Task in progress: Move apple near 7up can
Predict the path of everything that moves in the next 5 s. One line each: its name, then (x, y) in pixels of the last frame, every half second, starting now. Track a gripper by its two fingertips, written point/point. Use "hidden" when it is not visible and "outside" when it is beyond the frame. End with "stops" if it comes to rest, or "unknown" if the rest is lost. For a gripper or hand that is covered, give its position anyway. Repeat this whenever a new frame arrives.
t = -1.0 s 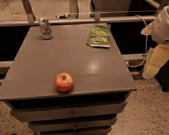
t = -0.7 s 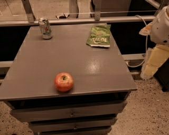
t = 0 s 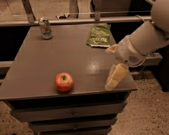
red apple: (64, 82) (64, 82) (64, 82) (64, 82) (64, 79) (68, 75) (82, 58) (80, 58) (71, 47) (62, 35) (55, 30)
robot gripper with yellow fingers: (108, 89)/(106, 51) (88, 92)/(88, 56) (76, 94)/(78, 58) (69, 93)/(73, 61) (64, 88)/(67, 69) (69, 83)/(72, 66) (83, 66)/(85, 50) (81, 66)/(83, 50) (71, 54)/(74, 40) (61, 41)/(65, 30) (54, 35)/(58, 26)

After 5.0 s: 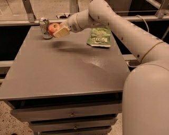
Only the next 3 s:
red apple: (55, 30) (53, 32) (53, 33) (54, 34) stops
robot gripper with yellow fingers: (54, 35)/(58, 26) (52, 37)/(56, 28) (52, 38)/(56, 28) (52, 40)/(57, 28) (52, 41)/(59, 27) (54, 42)/(61, 27) (57, 42)/(63, 26)

